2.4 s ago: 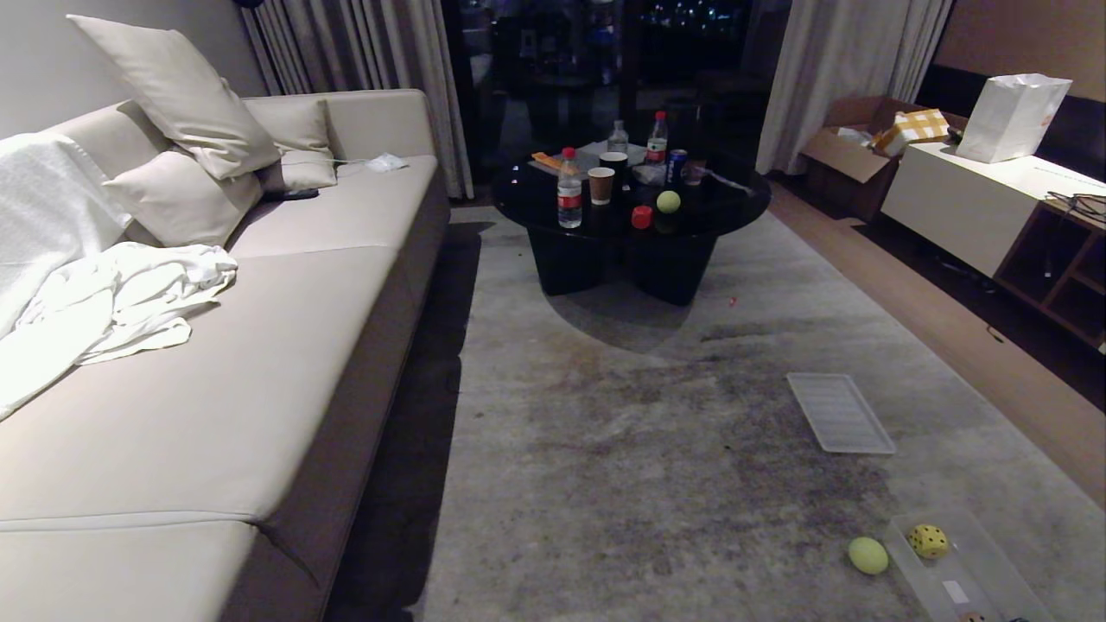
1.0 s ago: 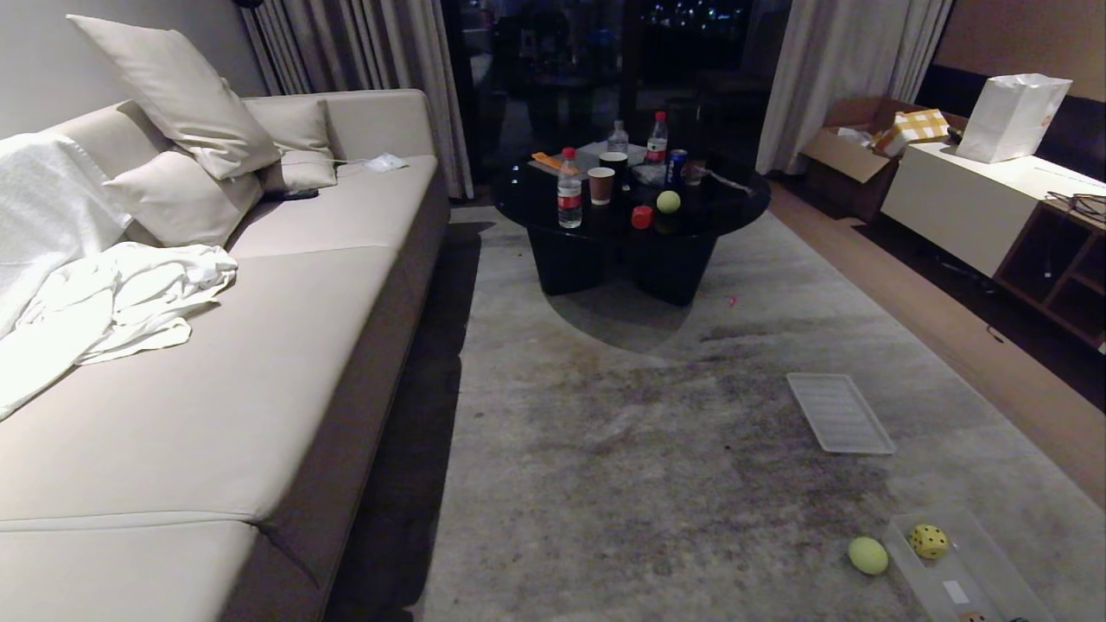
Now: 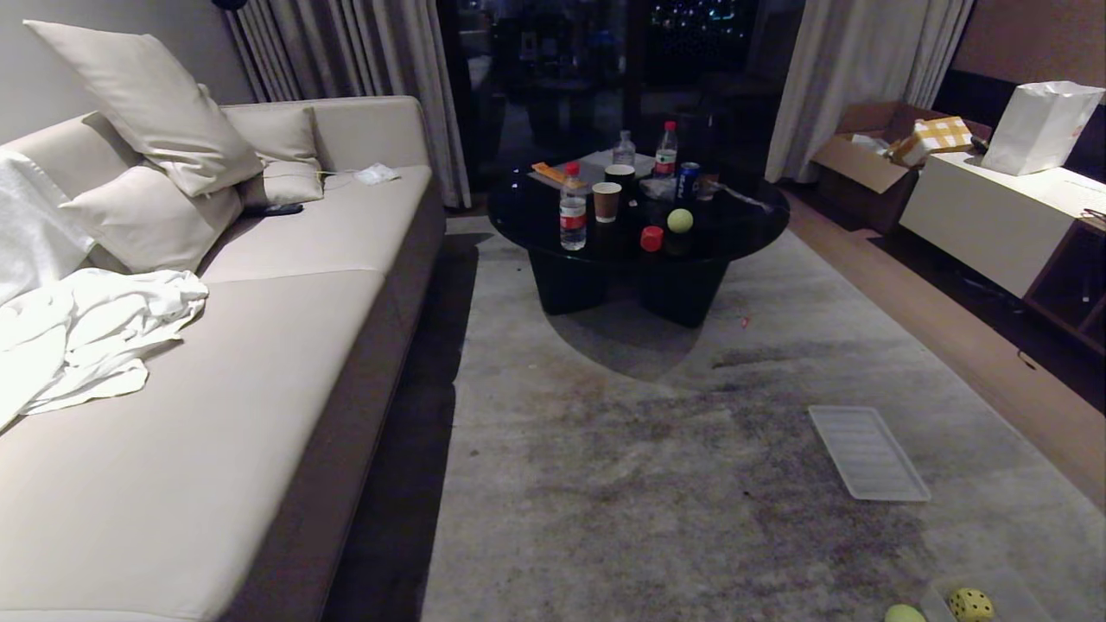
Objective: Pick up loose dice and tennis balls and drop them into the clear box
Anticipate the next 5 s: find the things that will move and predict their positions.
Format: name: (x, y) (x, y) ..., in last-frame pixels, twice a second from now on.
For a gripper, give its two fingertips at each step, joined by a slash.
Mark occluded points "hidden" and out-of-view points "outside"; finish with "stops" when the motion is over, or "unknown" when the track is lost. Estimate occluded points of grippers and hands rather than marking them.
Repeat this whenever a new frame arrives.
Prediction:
yellow-green tennis ball: (905, 620) hidden hidden (785, 572) (770, 561) (747, 545) (725, 529) (719, 513) (721, 490) (724, 466) (730, 443)

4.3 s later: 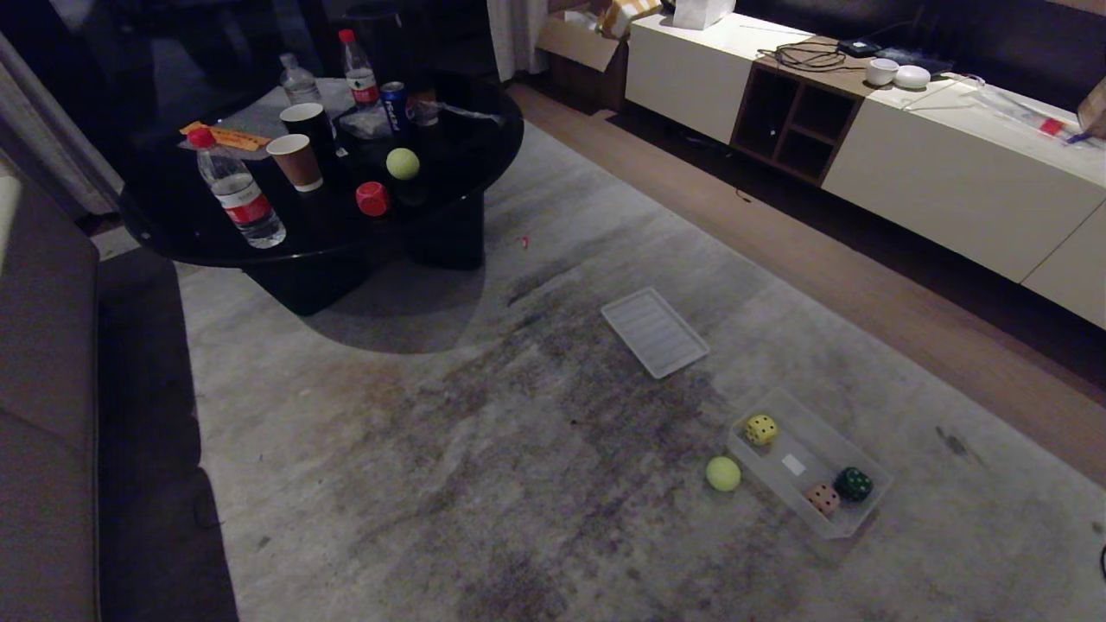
yellow-green tennis ball: (722, 473) (728, 451) (734, 428) (740, 405) (751, 384) (763, 363) (779, 344) (795, 326) (802, 320) stops

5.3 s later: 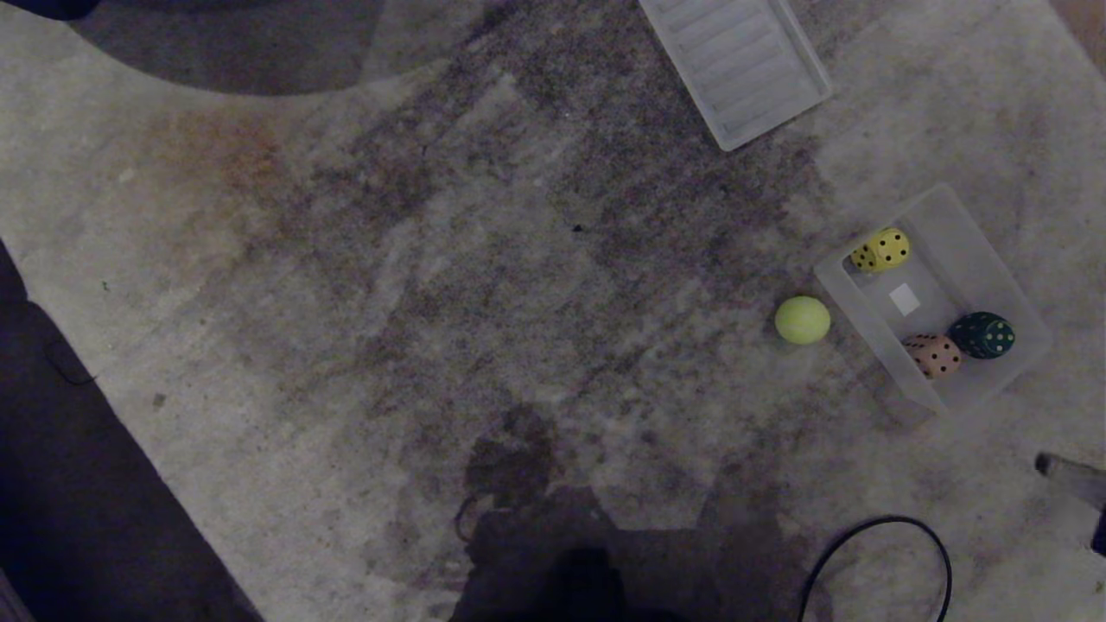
yellow-green tennis ball: (802, 320) (802, 320) (802, 320) (802, 320) (802, 320) (802, 319) (808, 323) (830, 344) (917, 340) (978, 318) (959, 301)
robot's right gripper: (1048, 472)/(1050, 472) (906, 407)/(907, 407) (823, 366)/(848, 367) (800, 360)/(854, 357) (779, 335)/(840, 333) (773, 330)/(822, 329) (780, 330)/(817, 329) (798, 358)/(837, 356) (892, 357)/(942, 359) (953, 328)/(1032, 337) (967, 346)/(1059, 355)

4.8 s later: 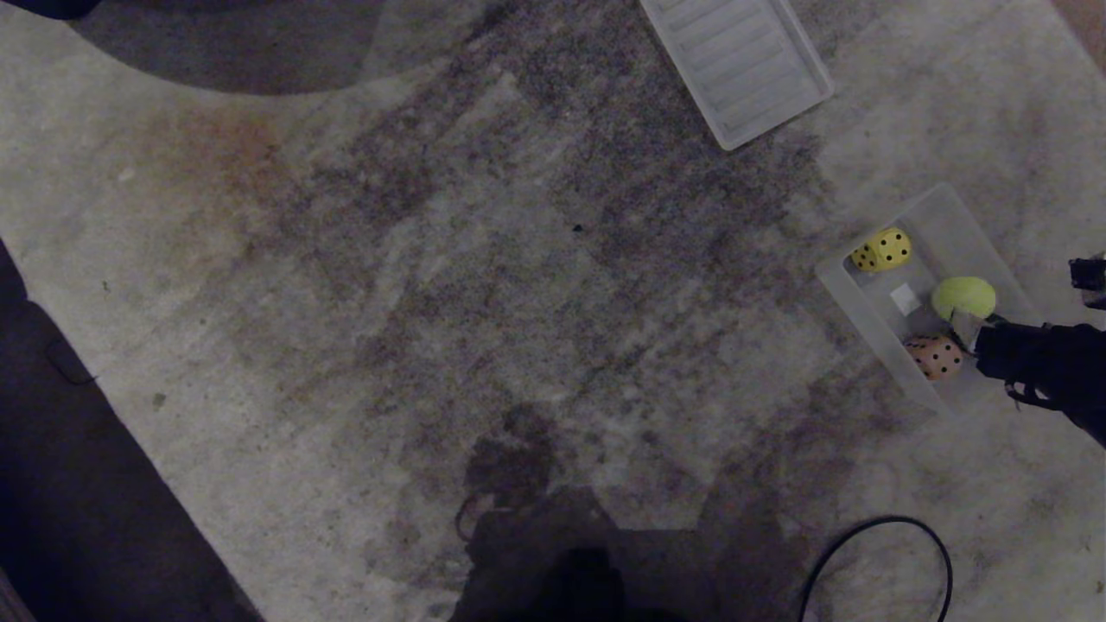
yellow-green tennis ball: (964, 301) (951, 301) (950, 297) (950, 297) (950, 297) (950, 297) (950, 297) (927, 313) (902, 332) (878, 353) (859, 376)
robot's right gripper: (956, 327)/(1048, 337) (1016, 398)/(1073, 403) outside outside outside stops

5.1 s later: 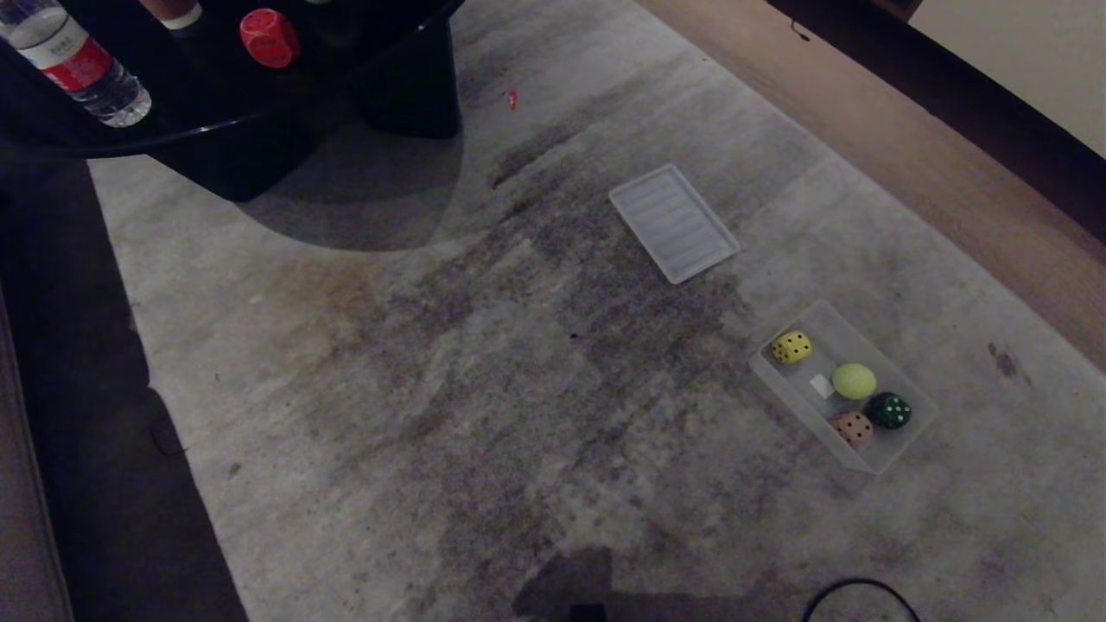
yellow-green tennis ball: (854, 382) (839, 403) (829, 426) (821, 450) (814, 474) (809, 499) (807, 525) (807, 541) (809, 550) (825, 577) hidden

